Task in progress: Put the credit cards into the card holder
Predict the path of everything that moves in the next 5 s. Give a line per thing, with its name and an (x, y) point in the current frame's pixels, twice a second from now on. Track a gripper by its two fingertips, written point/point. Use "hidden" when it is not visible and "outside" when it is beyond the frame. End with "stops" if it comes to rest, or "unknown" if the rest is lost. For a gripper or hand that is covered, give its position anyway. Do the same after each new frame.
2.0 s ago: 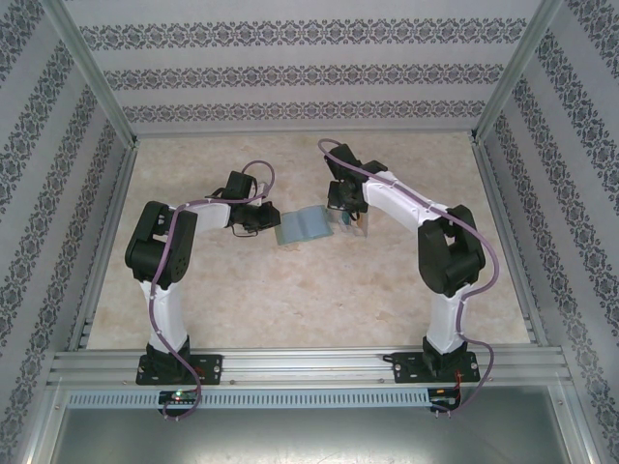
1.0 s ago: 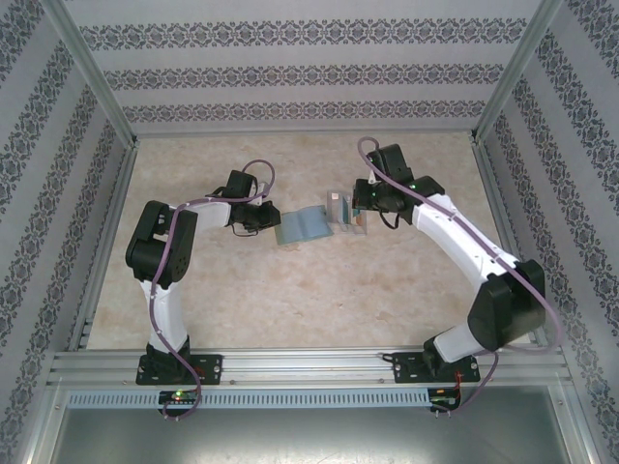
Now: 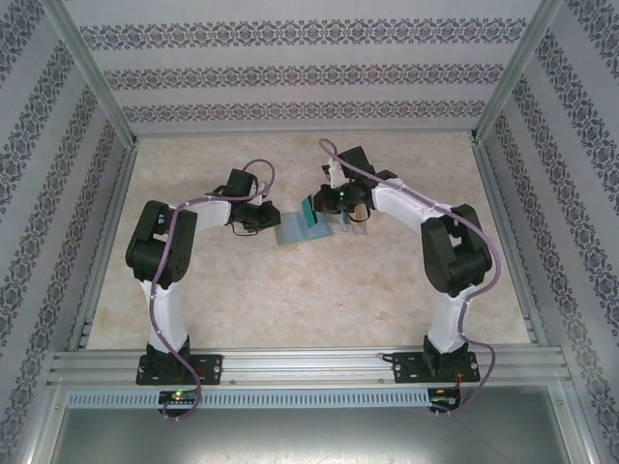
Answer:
blue-green card holder wallet: (304, 224) (300, 226) (297, 227) (293, 228) (289, 229) (286, 229) (285, 230) (280, 230) stops
teal credit card: (309, 211) (304, 216) (298, 220) (293, 223) (288, 224) (284, 226) (284, 227) (280, 229) stops
robot's left gripper: (277, 223)/(280, 222) (276, 224)/(280, 223) (274, 224)/(279, 222) (265, 223)/(271, 221) (261, 226)/(266, 225) (261, 227)/(264, 227) (260, 227)/(263, 226) (256, 226)/(260, 225) (247, 229)/(251, 228) stops
robot's right gripper: (315, 208)/(315, 208) (312, 213)/(312, 213) (306, 217)/(306, 217) (295, 219)/(295, 219) (292, 220)/(292, 220) (291, 222)/(291, 222) (291, 224)/(291, 224) (286, 224)/(286, 224) (288, 226)/(288, 226) (286, 223)/(286, 223) (283, 223)/(283, 223)

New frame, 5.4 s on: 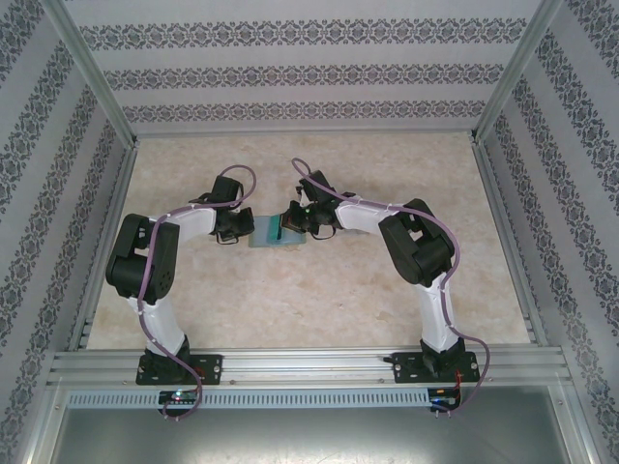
teal credit card: (275, 229) (275, 229) (275, 229) (275, 229) (270, 230) (266, 230) stops
robot's right gripper: (284, 227)/(284, 227) (286, 228)/(286, 228) (286, 228)/(286, 228) (283, 228)/(283, 228) (279, 229)/(279, 229) (276, 229)/(276, 229) (273, 230)/(273, 230) (275, 229)/(279, 231) (274, 228)/(278, 229) (271, 230)/(277, 231) (270, 230)/(274, 231)

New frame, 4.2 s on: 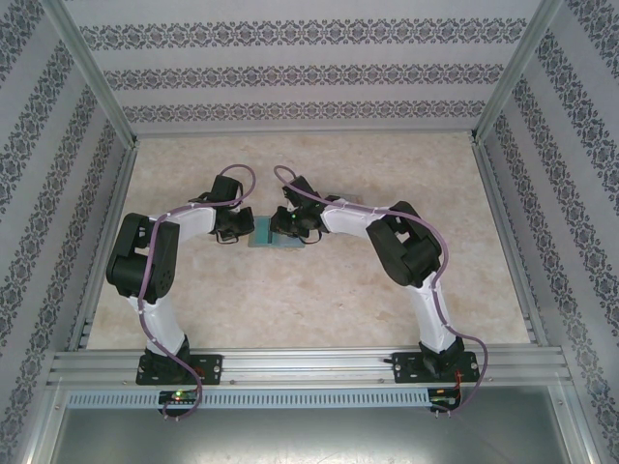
robot's left gripper: (248, 230)/(249, 229) (248, 230)/(249, 230) (248, 230)/(249, 230) (247, 230)/(248, 230) (246, 231)/(248, 231) (246, 232)/(248, 231) (244, 226)/(247, 225) (236, 231)/(246, 227) (237, 230)/(250, 226) (252, 210)/(282, 205) (216, 223)/(244, 210)
robot's right gripper: (274, 229)/(278, 231) (270, 231)/(274, 232) (269, 230)/(274, 231) (270, 227)/(277, 228) (289, 231)/(296, 232) (291, 231)/(299, 232) (291, 216)/(299, 216) (300, 217)/(308, 217) (341, 199)/(352, 200) (339, 211)/(356, 212) (277, 233)/(294, 231)

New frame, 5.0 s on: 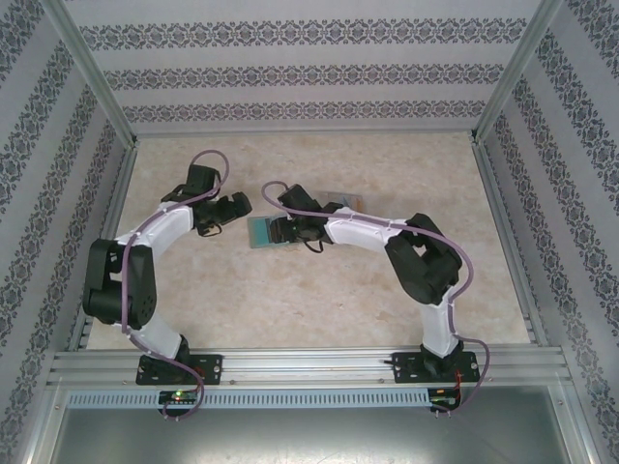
blue-green card holder wallet: (278, 231) (278, 231) (277, 231) (260, 230) (253, 228) (253, 228) (251, 227) stops
teal credit card: (263, 231) (263, 231) (262, 231) (246, 228) (241, 221) (240, 221) (237, 222) stops
robot's left gripper: (217, 223)/(245, 210) (205, 236)/(229, 217) (206, 235)/(230, 216) (207, 235)/(230, 215) (207, 236)/(230, 217) (203, 234)/(226, 214) (194, 234)/(216, 213) (192, 233)/(213, 211) (187, 242)/(207, 218) (193, 241)/(212, 218) (208, 225)/(234, 210)
robot's right gripper: (277, 233)/(294, 231) (277, 233)/(295, 231) (272, 237)/(289, 235) (254, 238)/(270, 236) (244, 231)/(258, 230) (234, 220)/(248, 219) (225, 217)/(240, 217) (221, 216)/(236, 218) (210, 198)/(224, 201) (208, 190)/(221, 193) (265, 172)/(279, 174)

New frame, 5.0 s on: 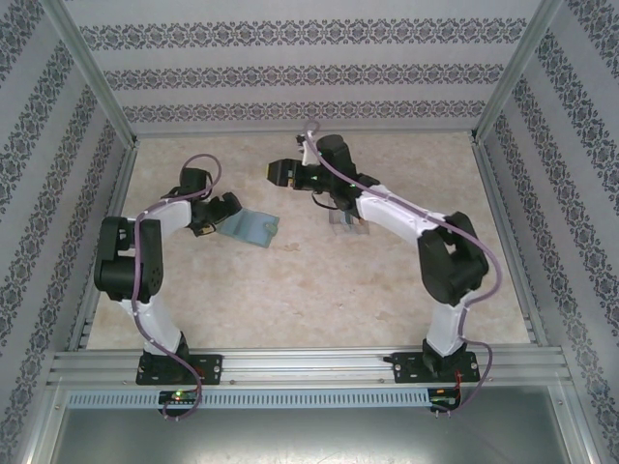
blue-green card holder wallet: (248, 226) (248, 226) (255, 225) (262, 225) stops
teal credit card: (232, 222) (232, 222) (239, 222) (247, 226) (251, 229) stops
teal credit card: (346, 212) (346, 212) (346, 212) (346, 212) (346, 212) (346, 212) (345, 212) (340, 213) (332, 213) stops
clear plastic card stand: (348, 213) (348, 213) (348, 213) (348, 213) (348, 213) (348, 213) (345, 213) (340, 214) (333, 215) stops
robot's left gripper: (208, 225)/(234, 210) (210, 227)/(226, 218) (220, 227)/(231, 221) (241, 241)/(250, 235) (220, 231)/(248, 216) (203, 232)/(233, 219) (200, 233)/(231, 221) (197, 237)/(228, 224) stops
robot's right gripper: (266, 172)/(280, 174) (314, 184)/(331, 186) (317, 189)/(335, 191) (333, 184)/(365, 187) (330, 195)/(362, 198) (320, 196)/(351, 197) (315, 206)/(346, 210) (312, 207)/(337, 212) (311, 207)/(330, 212) (316, 208)/(326, 210) (320, 208)/(324, 209)

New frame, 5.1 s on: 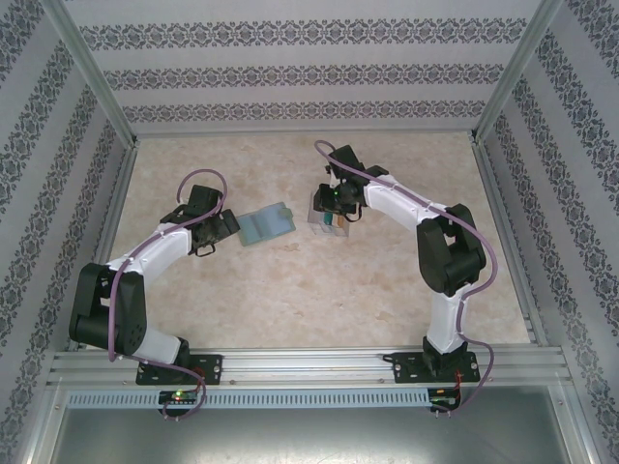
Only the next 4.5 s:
teal credit card: (329, 213) (329, 213) (327, 212) (325, 211) (323, 211) (318, 209) (318, 207) (322, 202) (299, 196) (264, 206)
clear plastic card stand: (329, 215) (329, 215) (327, 214) (325, 213) (323, 213) (319, 211) stops
robot's left gripper: (198, 241)/(228, 226) (199, 240)/(229, 225) (200, 241)/(230, 225) (198, 240)/(228, 225) (198, 242)/(228, 227) (197, 241)/(228, 227) (197, 241)/(228, 227) (208, 223)/(237, 209) (215, 226)/(241, 212) (207, 241)/(235, 225)
robot's right gripper: (319, 208)/(327, 209) (312, 211)/(330, 213) (311, 212)/(328, 214) (310, 209)/(323, 211) (314, 209)/(320, 211) (315, 207)/(318, 208) (320, 206)/(321, 206) (333, 204)/(333, 204) (307, 199)/(307, 199) (272, 207)/(272, 207)

